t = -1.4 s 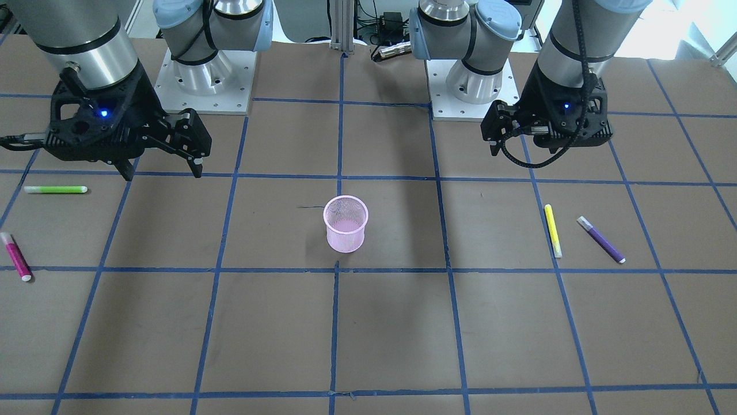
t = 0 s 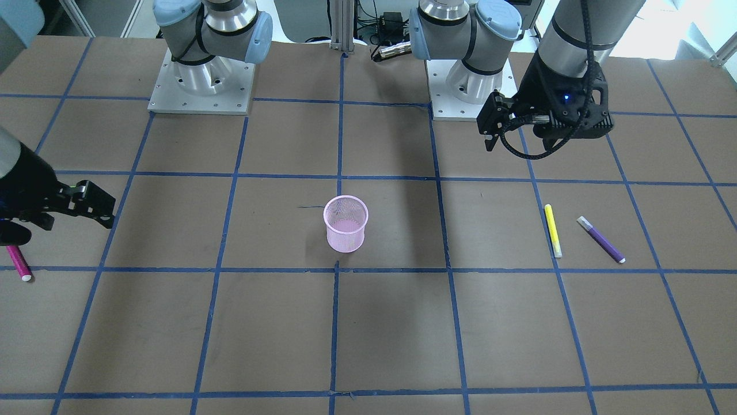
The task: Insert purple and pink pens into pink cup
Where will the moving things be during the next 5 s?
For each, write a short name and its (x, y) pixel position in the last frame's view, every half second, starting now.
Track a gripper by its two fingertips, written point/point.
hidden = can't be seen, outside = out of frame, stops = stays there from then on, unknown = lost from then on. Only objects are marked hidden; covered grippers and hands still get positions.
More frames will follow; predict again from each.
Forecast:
pink pen: (16, 257) (16, 257) (16, 257) (15, 257) (13, 257) (10, 256) (52, 259) (140, 256) (275, 221) (333, 200) (352, 198)
purple pen: (601, 240) (601, 240) (601, 240) (601, 240) (601, 240) (601, 240) (600, 240) (600, 239) (608, 233) (627, 225) (632, 221)
robot's left gripper: (542, 149)/(489, 149) (572, 174)/(523, 179) (655, 191)/(618, 204) (670, 219)/(640, 236) (647, 241)/(620, 258) (631, 247)/(609, 262) (624, 250)/(605, 262) (608, 249)/(604, 252) (616, 245)/(612, 249) (641, 238)/(635, 241) (649, 235)/(643, 238)
robot's right gripper: (110, 222)/(54, 225) (37, 249)/outside (32, 258)/outside (45, 263)/(7, 282) (40, 266)/(20, 277) (29, 268)/(20, 273) (48, 283)/(38, 288) (164, 269)/(154, 274) (293, 232)/(284, 237) (349, 203)/(340, 208) (362, 195)/(353, 200)

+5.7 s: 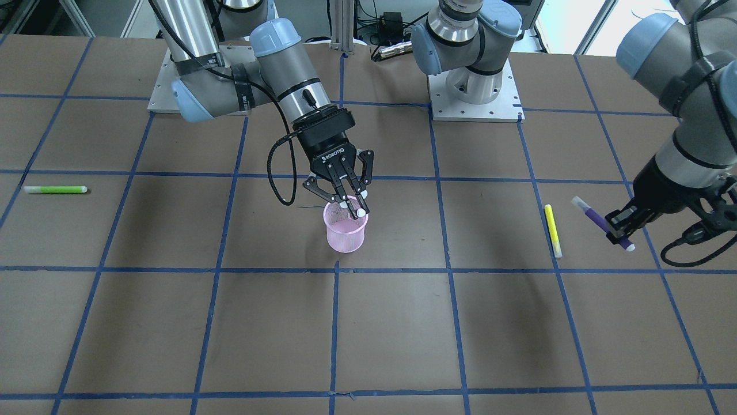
purple pen: (603, 224) (542, 229) (492, 232) (449, 233) (406, 235) (385, 230) (365, 225) (354, 223) (351, 225) stops
robot's left gripper: (607, 240)/(600, 243) (554, 244)/(546, 248) (502, 243)/(495, 247) (457, 247)/(450, 251) (412, 246)/(405, 251) (385, 247)/(378, 251) (376, 235)/(369, 240) (367, 227)/(360, 231) (363, 230)/(356, 235) (366, 224)/(346, 237) (386, 214)/(346, 234)
robot's right gripper: (363, 211)/(355, 215) (365, 205)/(344, 215) (358, 207)/(311, 226) (269, 231)/(213, 245) (156, 192)/(91, 199) (134, 130)/(66, 128) (153, 148)/(89, 143) (170, 152)/(108, 148) (173, 152)/(112, 148) stops

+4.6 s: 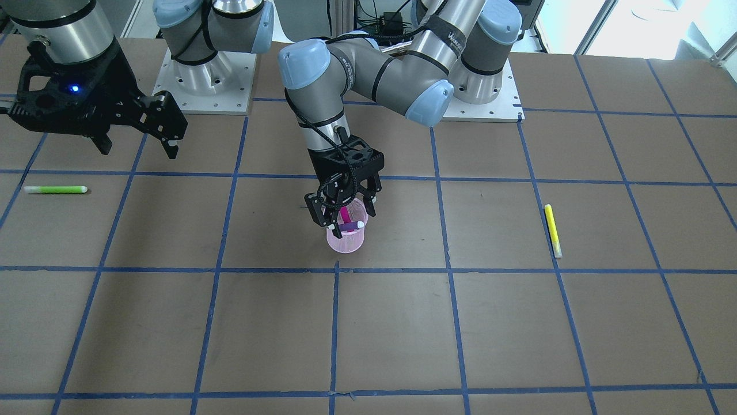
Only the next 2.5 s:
robot's left gripper: (369, 219)/(342, 237) (395, 216)/(354, 236) (437, 222)/(391, 241) (483, 218)/(435, 235) (544, 189)/(493, 201) (558, 157)/(506, 165)
robot's right gripper: (172, 153)/(111, 149) (176, 155)/(116, 151) (187, 168)/(126, 166) (195, 175)/(134, 174) stops

